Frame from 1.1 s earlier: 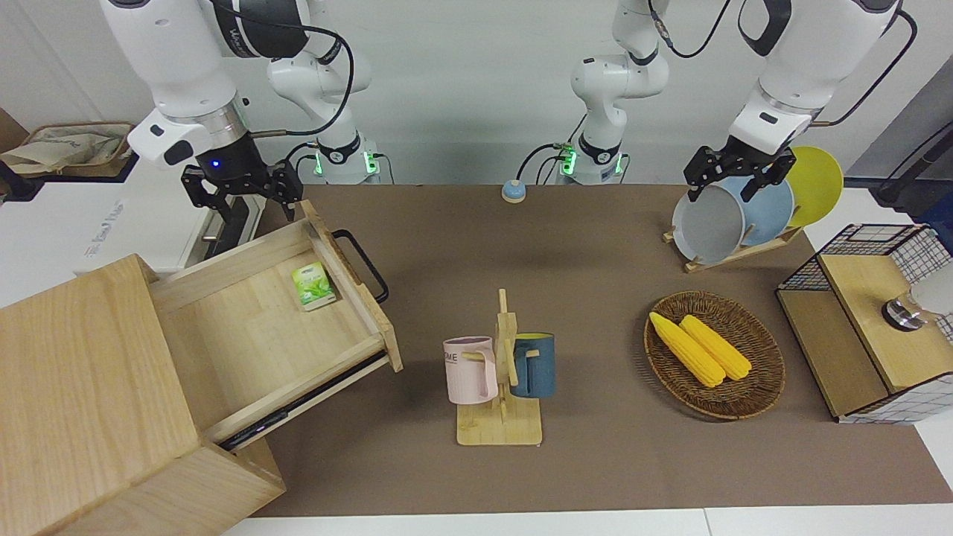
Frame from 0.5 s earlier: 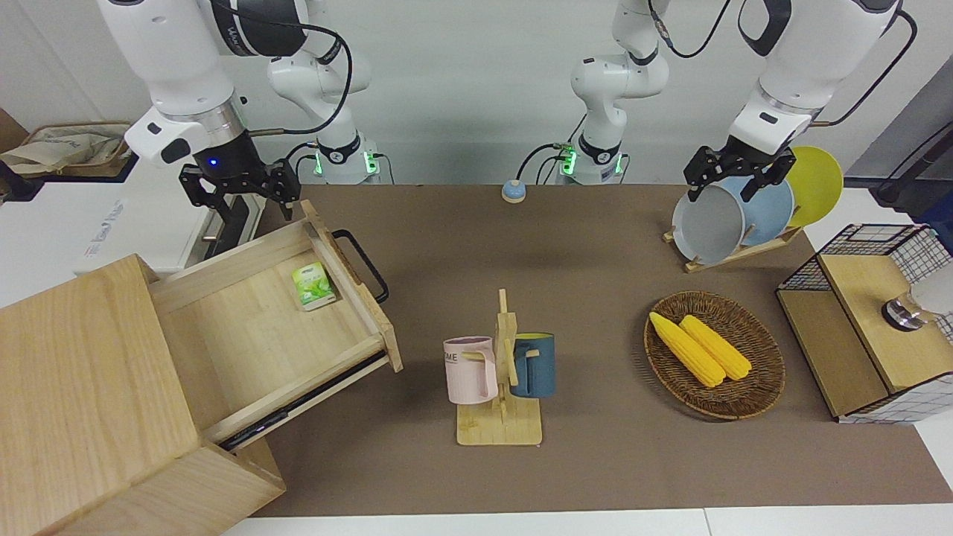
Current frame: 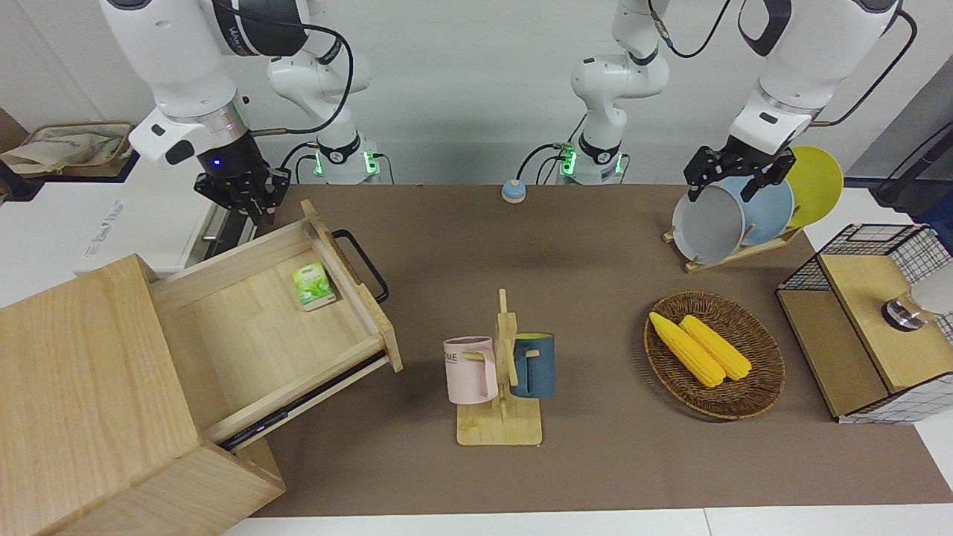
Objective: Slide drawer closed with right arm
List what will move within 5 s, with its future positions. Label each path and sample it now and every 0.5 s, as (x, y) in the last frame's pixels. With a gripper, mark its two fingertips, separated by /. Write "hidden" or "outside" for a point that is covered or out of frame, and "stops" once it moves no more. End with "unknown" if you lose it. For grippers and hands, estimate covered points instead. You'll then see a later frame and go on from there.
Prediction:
wooden drawer with black handle: (274, 326) (274, 326) (274, 326) (274, 326) (274, 326) (274, 326) (274, 326) (274, 326) (268, 329) (256, 336) (242, 343)
small green box: (313, 286) (313, 286) (313, 286) (313, 286) (313, 286) (313, 286) (313, 286) (313, 286) (306, 290) (289, 298) (268, 308)
robot's right gripper: (258, 220)/(272, 219) (266, 216)/(267, 216) (260, 187)/(261, 186) (306, 174)/(307, 174) (368, 181)/(368, 181) (406, 209)/(406, 209) (416, 241)/(416, 241) (406, 269)/(407, 269) (386, 284)/(386, 285) (367, 291)/(367, 291) (349, 301)/(349, 301)

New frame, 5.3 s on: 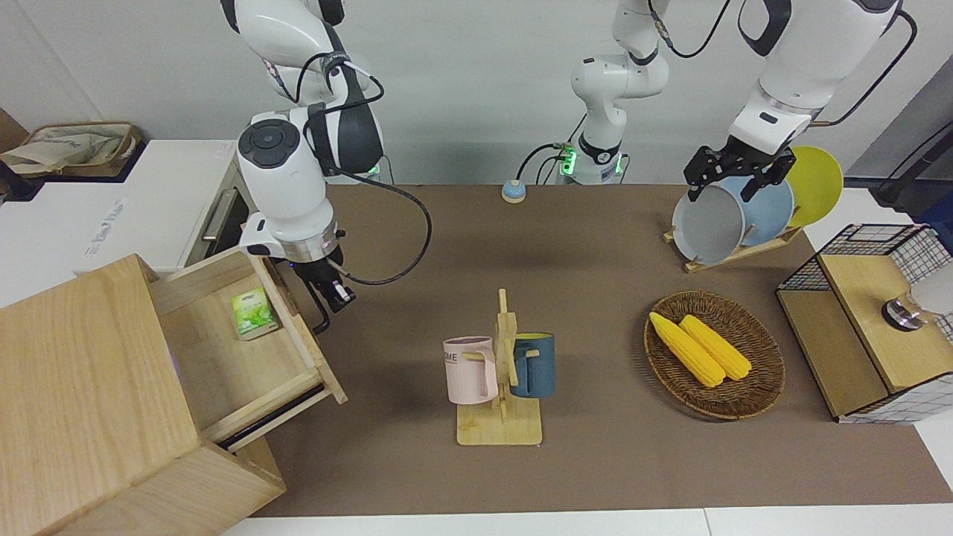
wooden drawer with black handle: (232, 348) (213, 357) (199, 365) (187, 371) (177, 376) stops
small green box: (253, 314) (220, 331) (192, 344) hidden hidden hidden hidden hidden hidden hidden hidden
robot's right gripper: (337, 307)/(337, 307) (305, 318)/(305, 318) (278, 325)/(278, 325) (256, 329)/(256, 329) (241, 331)/(241, 331) (239, 331)/(240, 331) (239, 332)/(239, 332) (275, 314)/(276, 315) (306, 277)/(307, 277) (315, 241)/(315, 241) (303, 232)/(320, 233)

